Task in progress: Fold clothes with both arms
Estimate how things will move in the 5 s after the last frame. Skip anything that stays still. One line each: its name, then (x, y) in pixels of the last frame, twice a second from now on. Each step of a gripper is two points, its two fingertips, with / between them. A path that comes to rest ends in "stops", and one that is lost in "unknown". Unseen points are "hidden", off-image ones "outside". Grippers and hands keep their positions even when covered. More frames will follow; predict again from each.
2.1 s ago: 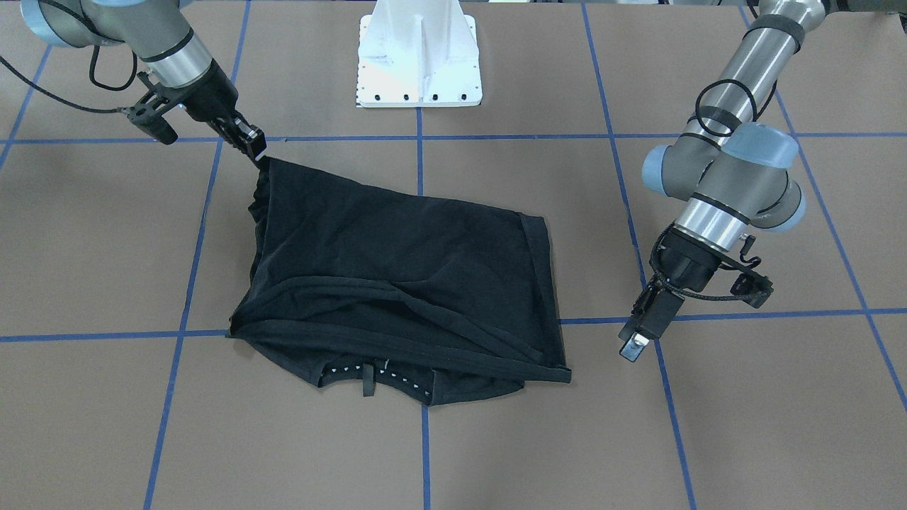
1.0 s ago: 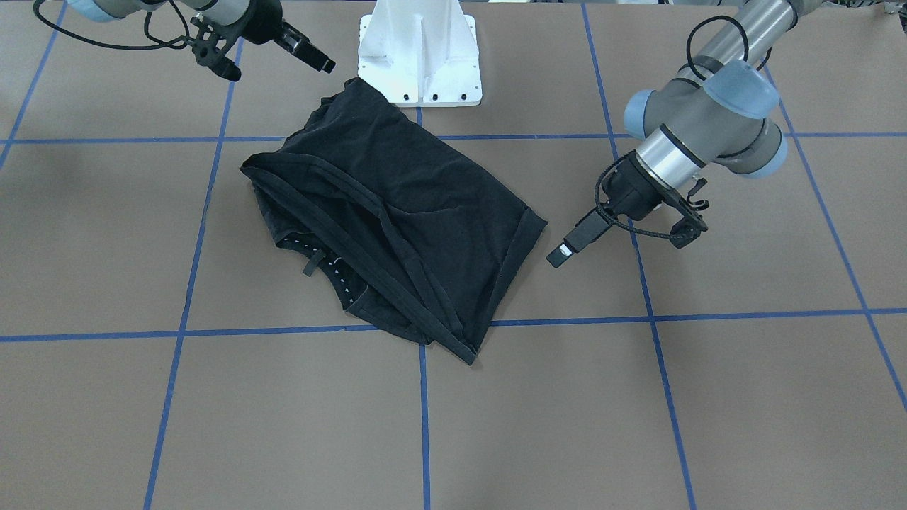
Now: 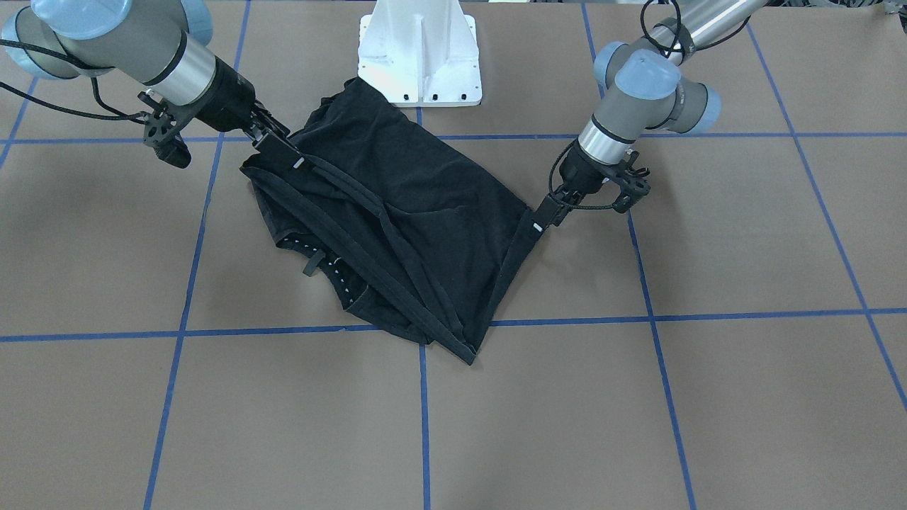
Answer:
black T-shirt: (397, 224) (397, 224) (397, 224) (397, 224) (397, 224) (410, 250) (427, 285) (437, 303) stops
robot's left gripper: (553, 224)/(533, 237) (550, 229)/(532, 241) (548, 226)/(531, 237) (542, 220)/(526, 231) (533, 222)/(532, 223) (546, 252)/(545, 252) (546, 359)/(545, 360) (555, 405)/(535, 409) (615, 318)/(578, 316) (652, 285)/(618, 282) (686, 256)/(655, 255)
robot's right gripper: (311, 169)/(288, 139) (311, 170)/(288, 139) (312, 170)/(289, 139) (312, 172)/(289, 142) (312, 172)/(289, 141) (309, 174)/(286, 143) (303, 178)/(281, 147) (310, 188)/(287, 160) (366, 183)/(329, 171) (407, 167)/(362, 180) (401, 169)/(370, 185)

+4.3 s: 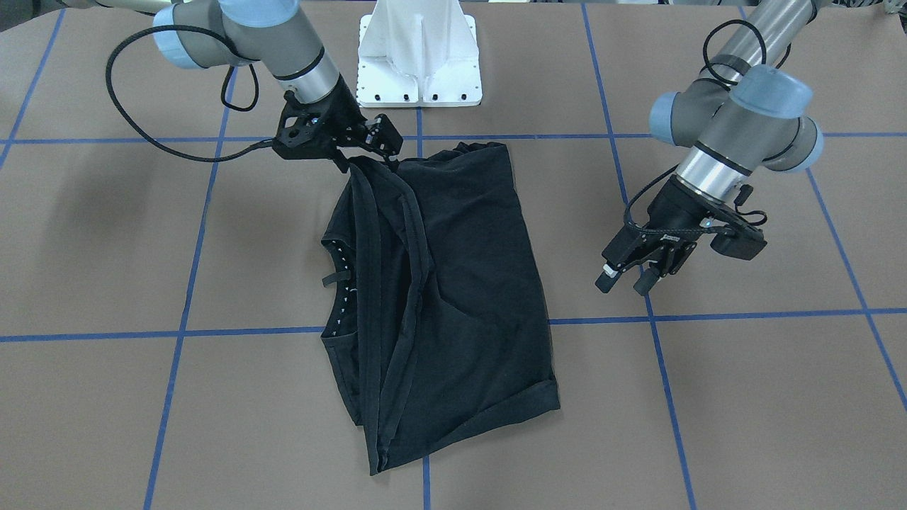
robot's left gripper: (636, 293)/(601, 289) (671, 272)/(639, 270) (695, 247)/(664, 246) (698, 246)/(668, 245) (699, 246)/(670, 246) (699, 248)/(669, 248) (699, 250)/(669, 250) (699, 250)/(669, 250) (699, 249)/(670, 249) stops
robot's right gripper: (394, 171)/(349, 172) (408, 167)/(368, 185) (393, 169)/(376, 179) (394, 168)/(379, 176) (383, 182)/(382, 182) (368, 178)/(368, 178) (362, 167)/(361, 167) (371, 164)/(351, 172) (391, 185)/(368, 194) (407, 204)/(390, 210) (403, 209)/(393, 213)

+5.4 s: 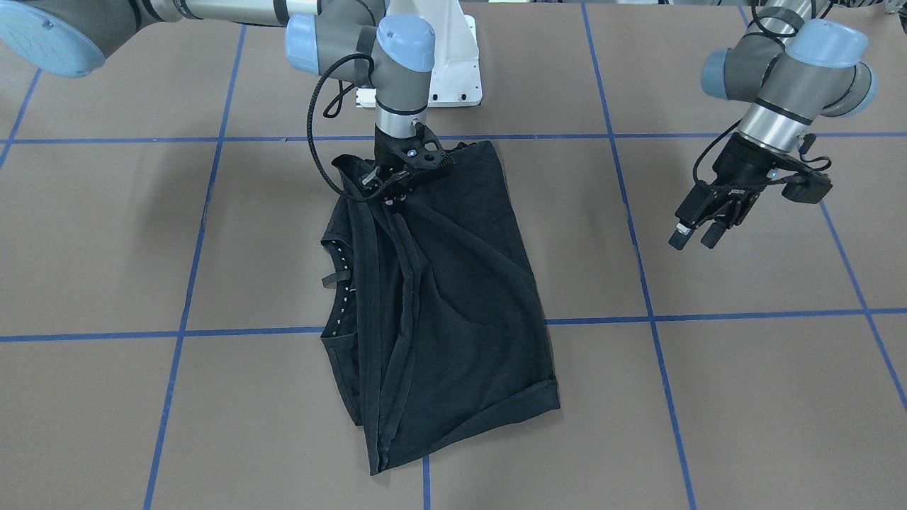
robot's right gripper: (391, 213)/(391, 213) (369, 211)/(369, 211) (339, 208)/(339, 208) (327, 216)/(327, 216) (320, 220)/(319, 220) (353, 207)/(323, 210) (367, 191)/(339, 185) (355, 185)/(331, 174) (358, 181)/(334, 170) (357, 183)/(334, 172) (355, 188)/(332, 177)

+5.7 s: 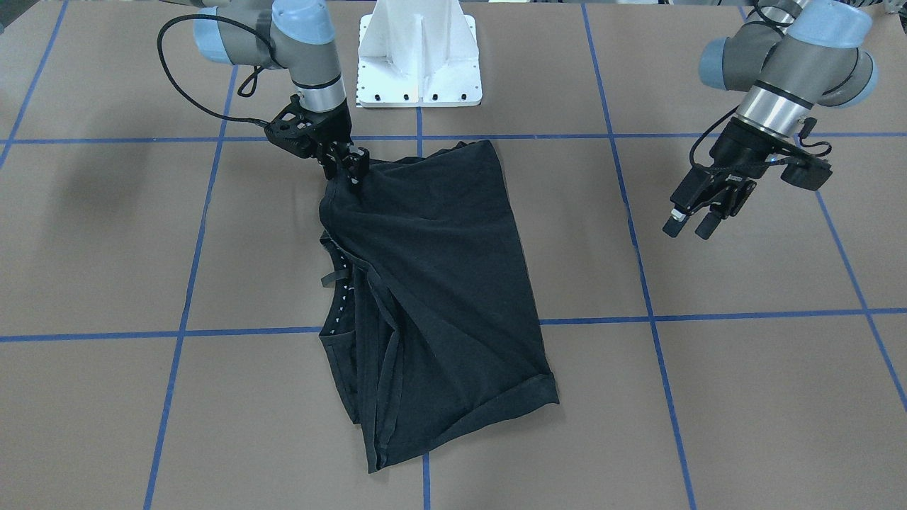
robot's left gripper: (699, 237)/(669, 234) (701, 234)/(671, 231) (701, 233)/(672, 229) (699, 230)/(670, 226) (699, 221)/(670, 215) stops
robot's right gripper: (355, 191)/(333, 180) (355, 192)/(338, 183) (348, 190)/(348, 190) (349, 172)/(349, 172) (337, 163)/(337, 163) (340, 169)/(335, 166) (363, 186)/(333, 168) (361, 195)/(331, 174) (360, 199)/(332, 179) (358, 199)/(338, 185) (351, 194)/(349, 192)

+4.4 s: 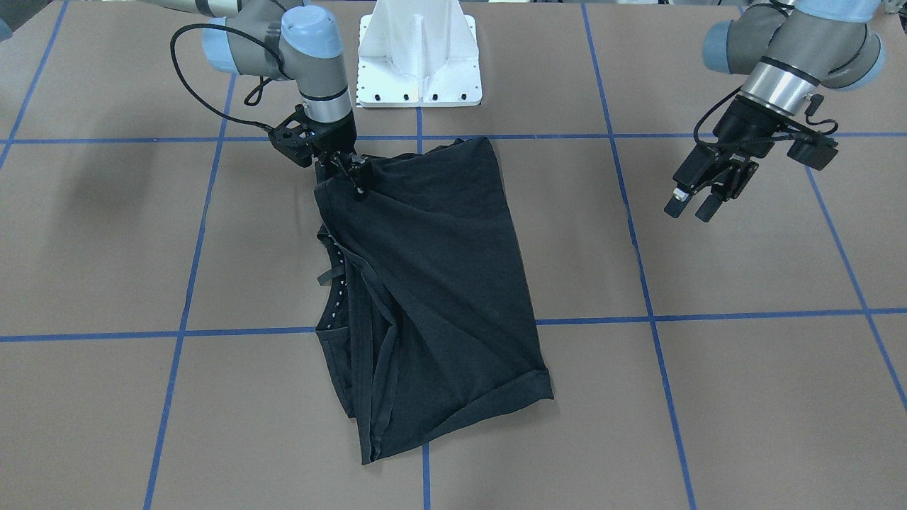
black T-shirt: (427, 293) (427, 293) (427, 293) (427, 293) (422, 287) (421, 285) (421, 285) (421, 285) (418, 262) (414, 225) (409, 189)
robot's left gripper: (699, 219)/(671, 214) (699, 218)/(671, 213) (697, 217)/(669, 212) (655, 200)/(640, 199) (566, 156)/(553, 163) (514, 136)/(500, 150) (491, 139)/(476, 154) (486, 140)/(474, 152) (479, 140)/(479, 141) (468, 89)/(467, 89) (459, 39)/(459, 39)
robot's right gripper: (359, 200)/(336, 183) (351, 195)/(347, 192) (354, 188)/(352, 187) (350, 181)/(348, 180) (343, 173)/(341, 172) (344, 170)/(342, 169) (346, 168)/(344, 167) (347, 167)/(345, 166) (347, 167)/(345, 165) (340, 151)/(338, 150) (332, 95)/(330, 94)

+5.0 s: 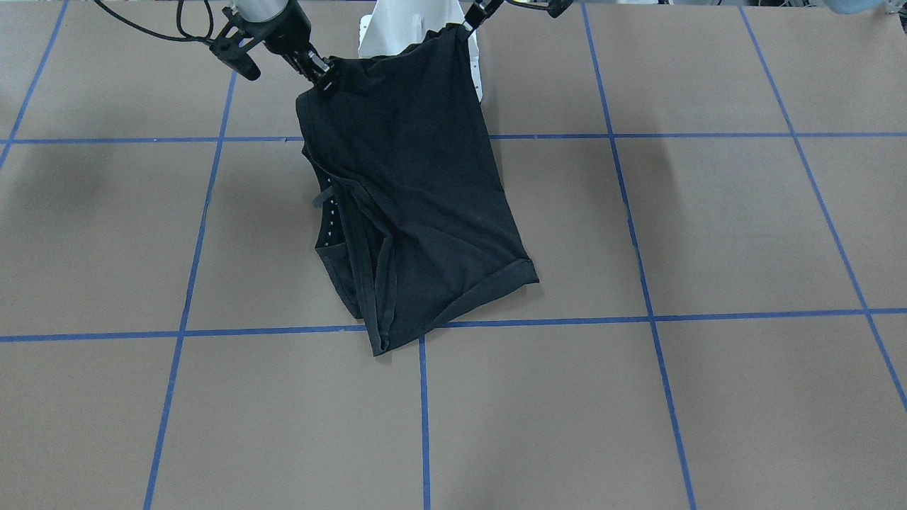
black T-shirt: (410, 190) (404, 171) (401, 164) (406, 185) (413, 212) (416, 229) stops
robot's left gripper: (459, 40)/(459, 40) (459, 22)/(459, 22) (471, 31)/(471, 32) (478, 96)/(478, 96) (486, 151)/(486, 151) (519, 250)/(515, 255) (586, 296)/(562, 316) (608, 281)/(574, 291) (723, 263)/(673, 253) outside/(848, 229) outside
robot's right gripper: (332, 98)/(329, 97) (332, 60)/(330, 58) (329, 79)/(327, 77) (341, 146)/(339, 144) (349, 199)/(346, 197) (359, 280)/(353, 276) (360, 347)/(333, 327) (299, 357)/(253, 332) (122, 356)/(67, 345) outside outside

